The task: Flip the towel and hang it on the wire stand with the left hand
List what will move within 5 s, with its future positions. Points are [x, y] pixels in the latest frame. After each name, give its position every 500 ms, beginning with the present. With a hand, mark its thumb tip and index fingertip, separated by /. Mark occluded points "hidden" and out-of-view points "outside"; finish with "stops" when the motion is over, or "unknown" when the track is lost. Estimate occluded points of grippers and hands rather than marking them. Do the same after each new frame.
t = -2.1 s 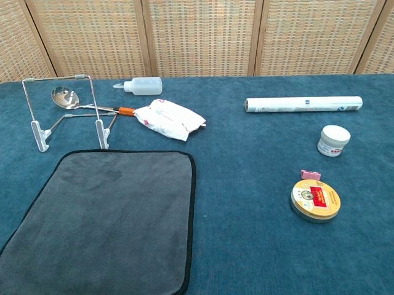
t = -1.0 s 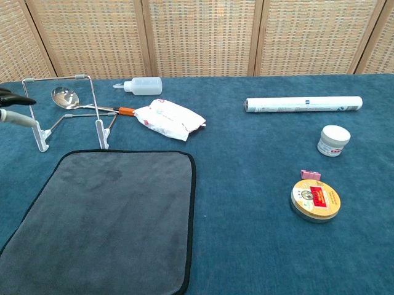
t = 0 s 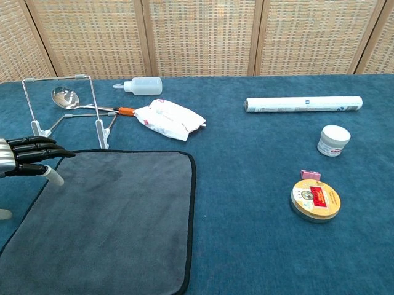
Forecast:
blue and grey towel: [105, 226] [105, 226] [105, 226] [105, 225] [106, 225] [107, 225] [114, 225] [126, 227] [137, 227] [144, 227] [149, 226]
left robot hand: [10, 214]/[62, 183] [13, 216]/[58, 190] [18, 217]/[55, 196] [25, 213]/[55, 199] [35, 206]/[55, 198] [41, 201]/[51, 198] [65, 193]/[73, 191] [107, 190]/[115, 188] [142, 194]/[150, 193] [165, 197]/[172, 196] [178, 198]/[184, 198]

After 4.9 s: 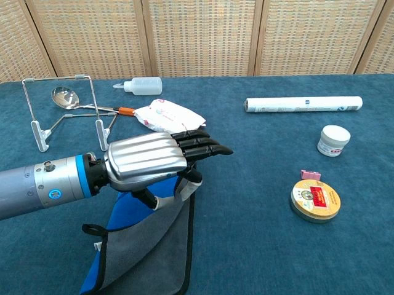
left robot hand: [176, 199]/[183, 199] [185, 195]/[191, 194] [185, 197]/[246, 149] [103, 207]/[153, 184] [78, 229]/[122, 211] [90, 229]/[124, 217] [108, 225]/[127, 221] [114, 222]/[117, 220] [150, 222]/[153, 219] [173, 225]/[230, 188] [168, 178]/[226, 128]

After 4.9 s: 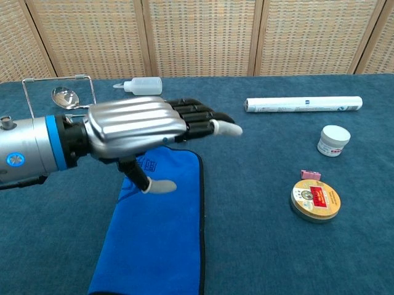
left robot hand: [175, 186]/[241, 132] [139, 146]/[166, 116] [140, 145]/[161, 121] [141, 146]/[157, 127] [140, 151]/[153, 136] [142, 157]/[153, 144] [144, 162]/[155, 148] [145, 163]/[153, 149] [145, 163]/[150, 150] [145, 162]/[149, 150] [147, 153]/[151, 142]

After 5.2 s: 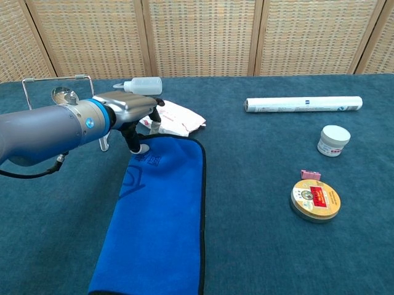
blue and grey towel: [156, 219] [158, 176] [150, 109] [140, 71] [126, 42] [94, 40] [55, 51] [48, 61] [50, 79] [50, 98] [50, 106]
left robot hand: [148, 147]/[152, 137] [143, 103]/[148, 93] [124, 45]/[129, 33] [110, 15]/[113, 2] outside outside outside outside outside outside [0, 100]/[22, 75]

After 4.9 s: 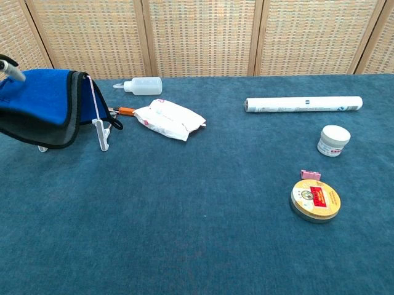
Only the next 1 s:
blue and grey towel: [48, 106] [57, 107] [57, 107]
left robot hand: [0, 101]/[24, 79] [0, 95]/[14, 56] outside

